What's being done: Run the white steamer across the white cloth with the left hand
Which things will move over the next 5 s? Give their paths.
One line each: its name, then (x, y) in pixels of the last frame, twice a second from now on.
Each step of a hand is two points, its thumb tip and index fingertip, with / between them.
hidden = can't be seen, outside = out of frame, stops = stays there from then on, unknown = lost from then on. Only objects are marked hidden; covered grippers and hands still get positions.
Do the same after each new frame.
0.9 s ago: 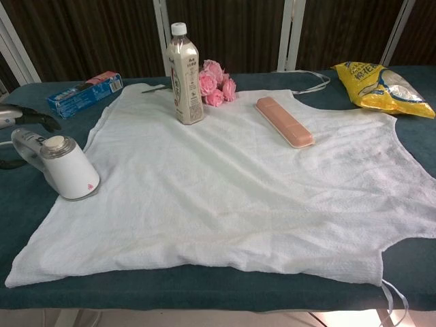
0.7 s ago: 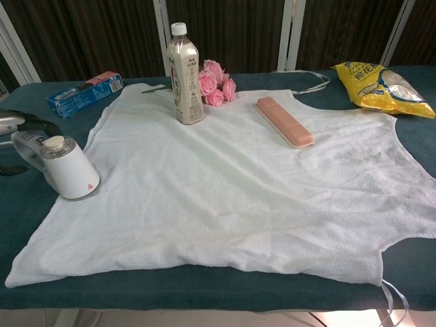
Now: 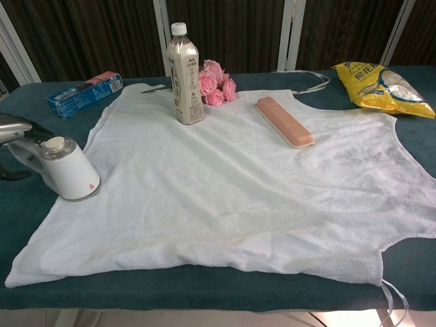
white handheld steamer: (60, 167) (53, 172) (51, 178) (53, 179) (58, 178) (64, 146) (89, 120) (128, 133) (138, 148) (135, 162) (133, 156)
left robot hand: (31, 174)/(56, 141) (30, 177)/(53, 147) (30, 180)/(52, 151) (32, 181)/(53, 153) (37, 180)/(57, 151) (33, 155)/(53, 121) (57, 132)/(74, 97) (105, 139)/(117, 111) (118, 152)/(130, 126) (111, 166)/(129, 138) (110, 160)/(128, 132)

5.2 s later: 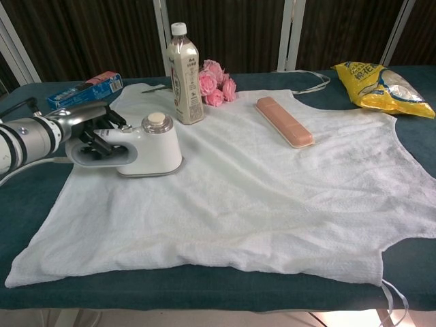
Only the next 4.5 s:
white handheld steamer: (132, 147) (129, 138) (152, 170) (144, 157) (127, 135) (97, 129) (58, 141) (56, 158) stops
left robot hand: (111, 151)/(126, 125) (110, 143)/(123, 117) (125, 173)/(146, 144) (121, 162)/(137, 133) (107, 141)/(118, 113) (73, 135)/(88, 105) (31, 148)/(50, 118) (33, 170)/(52, 138) (36, 172)/(56, 112) outside

